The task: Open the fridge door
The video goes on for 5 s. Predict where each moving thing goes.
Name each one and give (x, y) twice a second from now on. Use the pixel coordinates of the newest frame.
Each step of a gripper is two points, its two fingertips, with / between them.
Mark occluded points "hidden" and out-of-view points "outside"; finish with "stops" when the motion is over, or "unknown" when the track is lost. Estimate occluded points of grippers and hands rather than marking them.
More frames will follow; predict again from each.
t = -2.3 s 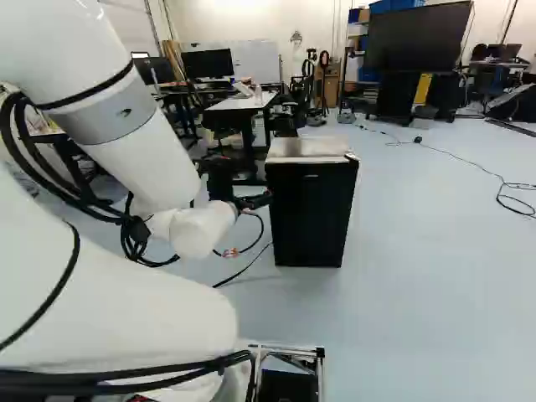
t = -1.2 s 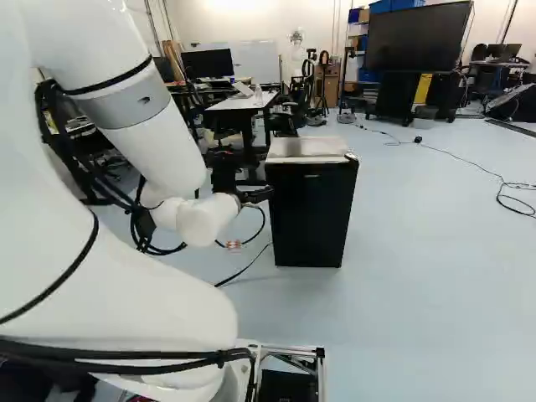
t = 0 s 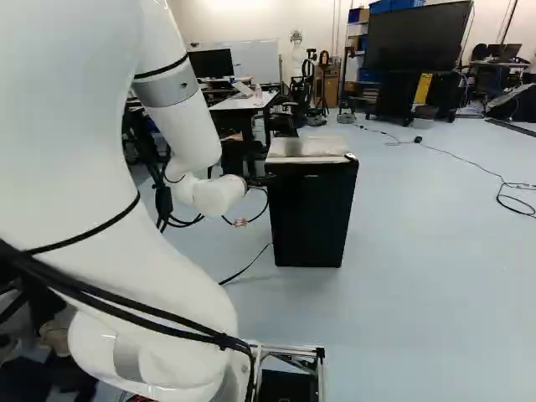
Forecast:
robot's right gripper: (238, 175)/(271, 176) (236, 170)/(269, 171) (236, 166)/(267, 170) (238, 169)/(267, 176) (242, 171)/(269, 179) (247, 171)/(270, 182) (253, 172)/(273, 185) (257, 170)/(276, 183) stops

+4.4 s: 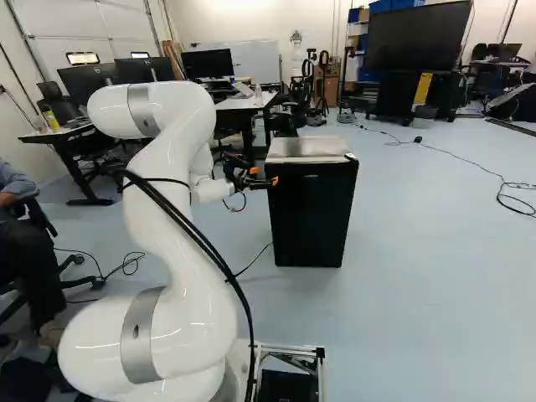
robot's right gripper: (260, 170)/(279, 179) (261, 170)/(279, 179) (264, 171)/(282, 180) (268, 175)/(286, 184) (268, 180)/(286, 190) (265, 181)/(283, 191) (263, 178)/(281, 188) (262, 174)/(279, 185) (263, 171)/(279, 183) (269, 173)/(284, 186) (273, 177)/(286, 192)

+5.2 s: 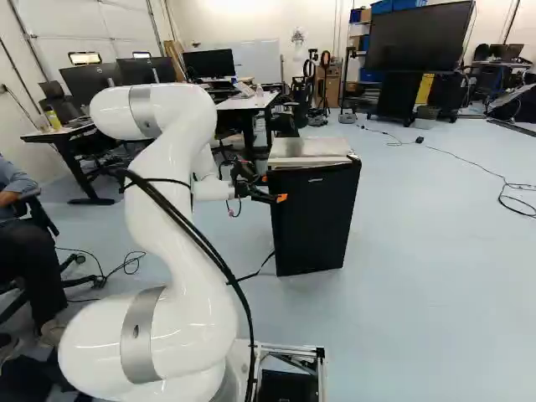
black mini fridge door: (313, 217) (317, 223) (320, 228) (324, 233) (329, 236) (331, 238) (332, 239) (332, 239) (336, 241) (343, 243) (345, 243)
robot's right gripper: (277, 182)/(288, 198) (283, 194)/(292, 212) (288, 204)/(297, 223) (294, 218)/(301, 239) (298, 228)/(304, 251) (301, 226)/(305, 248) (303, 222)/(305, 245) (308, 219)/(306, 243) (325, 220)/(318, 247) (343, 225)/(333, 252) (348, 236)/(337, 265)

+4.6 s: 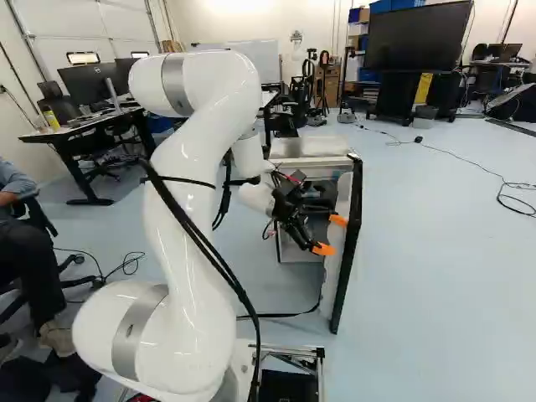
black mini fridge door: (344, 243) (345, 243) (346, 244) (346, 244) (346, 244) (347, 244) (353, 245) stops
robot's right gripper: (347, 227)/(336, 254) (345, 238)/(334, 266) (326, 233)/(320, 260) (318, 220)/(313, 245) (325, 209)/(318, 235) (342, 208)/(332, 235) (359, 207)/(347, 234) (372, 201)/(361, 229) (363, 201)/(356, 228) (347, 201)/(346, 227) (332, 203)/(336, 227)

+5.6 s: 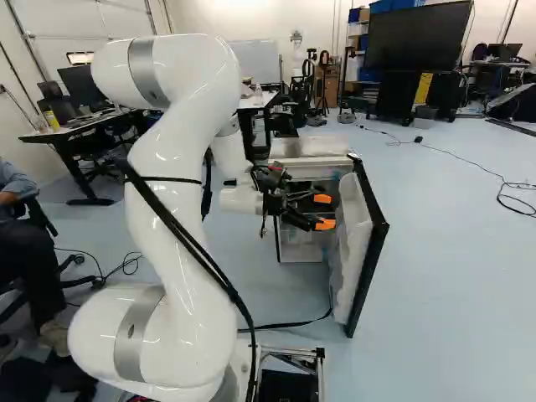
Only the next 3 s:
robot's right gripper: (331, 201)/(336, 225) (329, 196)/(338, 219) (323, 188)/(338, 210) (311, 179)/(333, 199) (292, 173)/(320, 189) (270, 174)/(302, 184) (252, 179)/(286, 186)

